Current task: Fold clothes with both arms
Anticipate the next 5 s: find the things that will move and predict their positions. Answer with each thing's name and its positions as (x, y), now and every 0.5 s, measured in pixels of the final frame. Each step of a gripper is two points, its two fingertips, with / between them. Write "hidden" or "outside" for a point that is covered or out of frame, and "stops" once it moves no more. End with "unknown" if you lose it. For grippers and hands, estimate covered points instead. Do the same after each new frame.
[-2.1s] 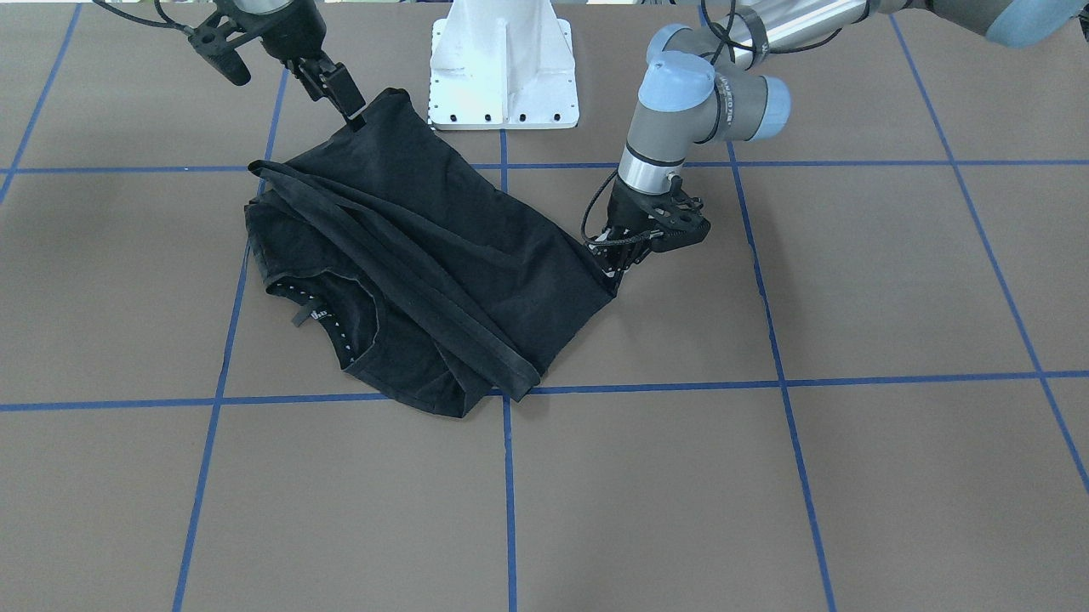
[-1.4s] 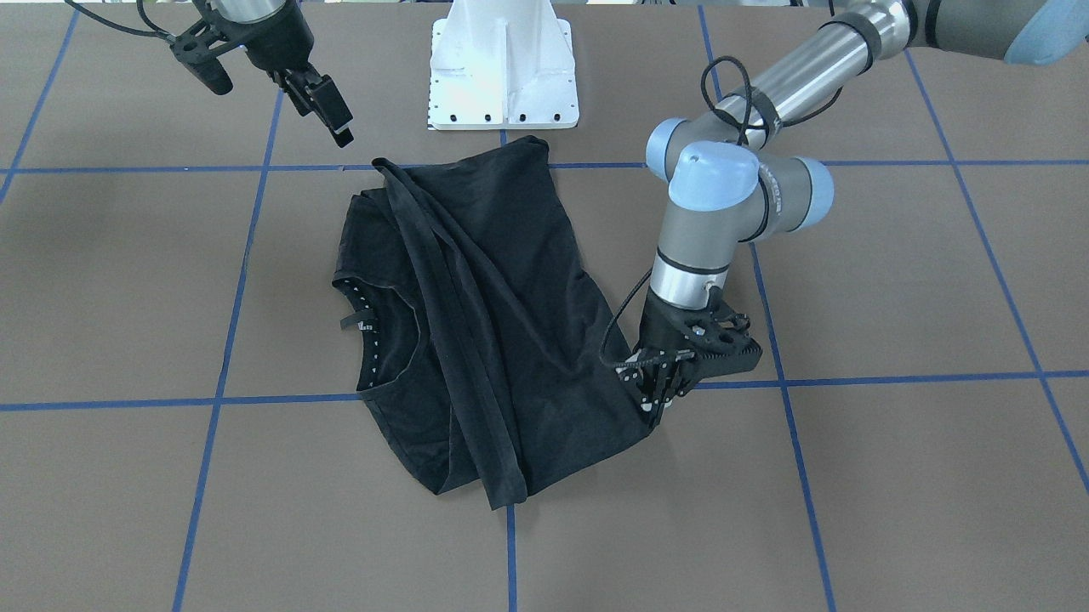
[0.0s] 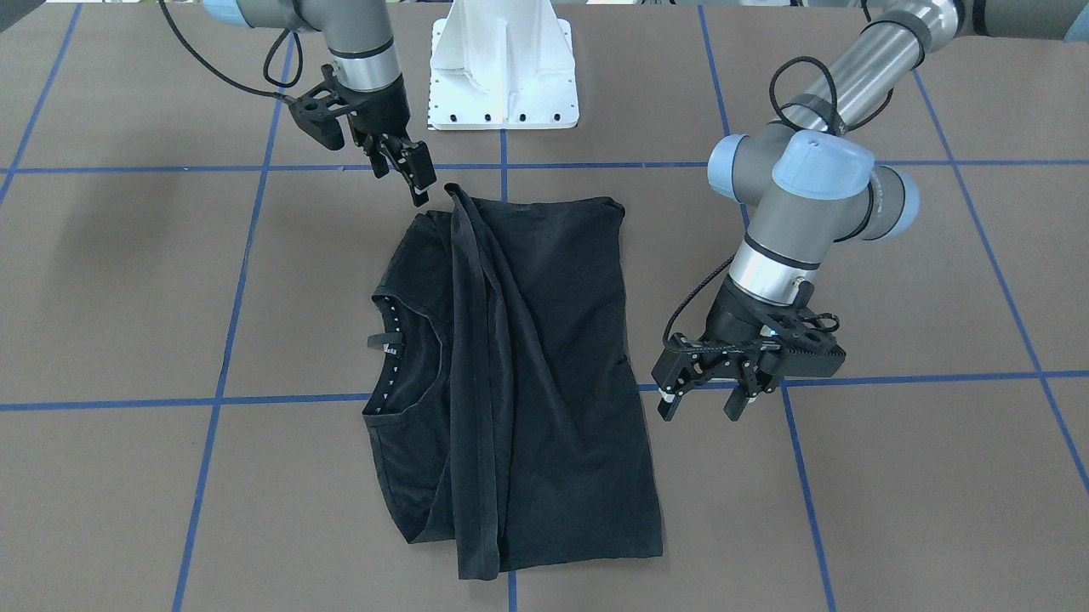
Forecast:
robot's left gripper: (725, 419)/(663, 418) (731, 412)/(669, 412) (732, 410)/(671, 411) (732, 409)/(671, 410) (731, 408)/(670, 411) (731, 408)/(671, 412) (727, 400)/(669, 406) (721, 383)/(665, 389) stops
robot's right gripper: (420, 204)/(384, 178) (447, 206)/(418, 183) (465, 226)/(440, 203) (466, 233)/(439, 210) (458, 234)/(442, 219) (449, 228)/(449, 228) (446, 222)/(446, 222) (433, 220)/(433, 220) (426, 225)/(420, 218) (431, 232)/(413, 212) (436, 232)/(415, 210)

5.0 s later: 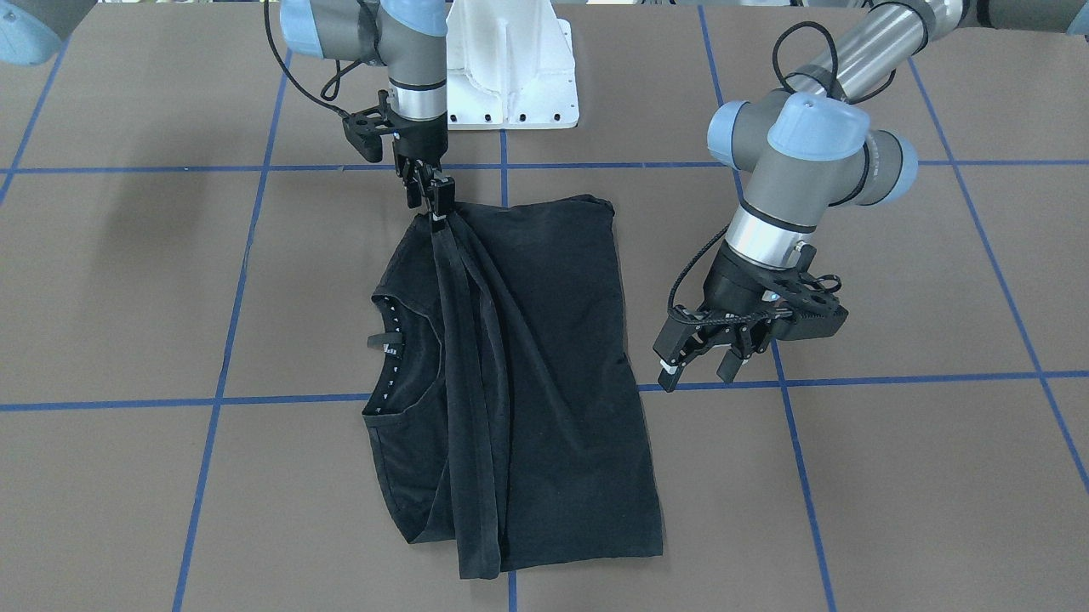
black T-shirt: (516, 381) (516, 381) (516, 381) (514, 379) (510, 373) (507, 366) (505, 354) (504, 343) (499, 325) (490, 300) (490, 317)
robot's left gripper: (720, 381)/(665, 388) (720, 381)/(665, 387) (720, 381)/(666, 387) (720, 371)/(666, 378) (662, 274)/(620, 276) (609, 207)/(577, 209) (596, 205)/(577, 207) (587, 193)/(584, 193) (575, 127)/(573, 127) (569, 116)/(567, 116) (591, 225)/(589, 225)
robot's right gripper: (436, 232)/(415, 210) (440, 235)/(420, 215) (434, 231)/(427, 225) (433, 222)/(433, 222) (417, 205)/(417, 205) (415, 202)/(415, 202) (415, 202)/(415, 202) (414, 199)/(414, 199) (387, 148)/(387, 148) (360, 145)/(359, 144) (388, 256)/(388, 255)

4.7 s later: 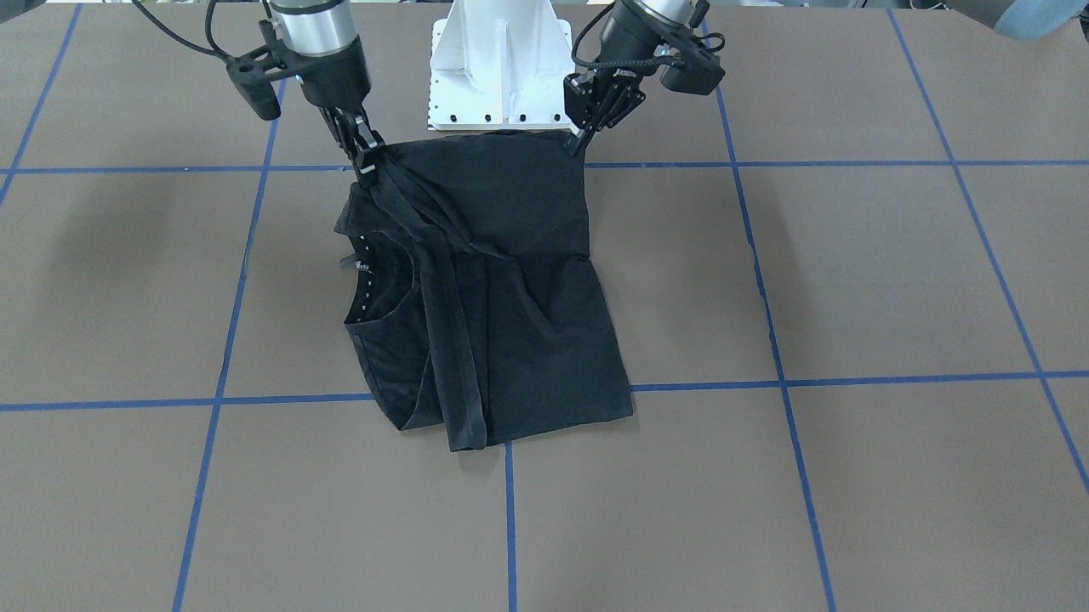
black T-shirt: (487, 291) (493, 334) (496, 352) (499, 366) (502, 379) stops
robot's left gripper: (573, 153)/(570, 153) (608, 270)/(606, 271) (632, 355)/(630, 356) (655, 440)/(639, 446) (685, 460)/(635, 479) (744, 418)/(684, 417) (935, 357)/(864, 336) outside/(1083, 290) outside outside outside
robot's right gripper: (368, 183)/(368, 182) (394, 299)/(394, 298) (406, 388)/(406, 387) (422, 470)/(411, 456) (432, 506)/(391, 461) (349, 464)/(297, 418) (189, 378)/(120, 355) outside outside outside outside

